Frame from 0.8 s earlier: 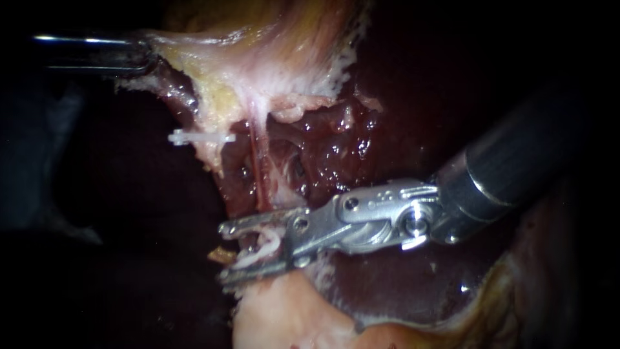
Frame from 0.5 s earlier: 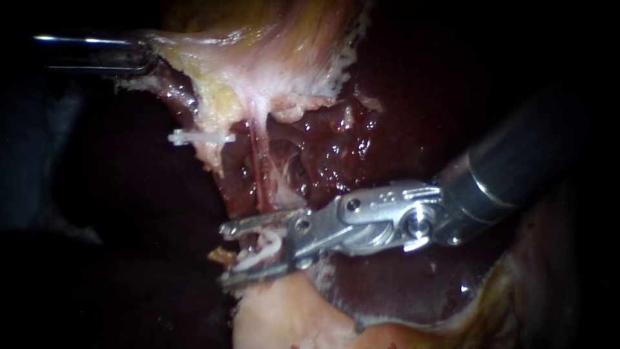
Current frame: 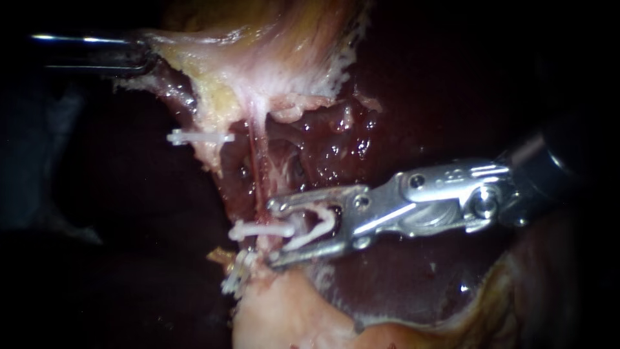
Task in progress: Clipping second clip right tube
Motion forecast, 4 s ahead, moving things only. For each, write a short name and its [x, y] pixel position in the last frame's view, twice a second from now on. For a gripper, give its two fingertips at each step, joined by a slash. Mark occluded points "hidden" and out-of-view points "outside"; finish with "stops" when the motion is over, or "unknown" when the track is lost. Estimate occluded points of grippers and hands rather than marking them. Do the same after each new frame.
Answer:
white surgical clip: [309, 226] [325, 206] [285, 215] [261, 222] [242, 231] [242, 248] [239, 246] [237, 244] [235, 242]
thin reddish tube: [261, 178] [260, 178] [260, 178] [253, 179] [248, 182] [248, 190] stops
right gripper: [270, 206]/[270, 261] [290, 184]/[288, 242] [270, 193]/[243, 248] [237, 200]/[221, 253] [209, 211]/[203, 262] [204, 227]/[203, 279] [203, 231]/[202, 268] [201, 234]/[201, 257] [201, 236]/[201, 250]

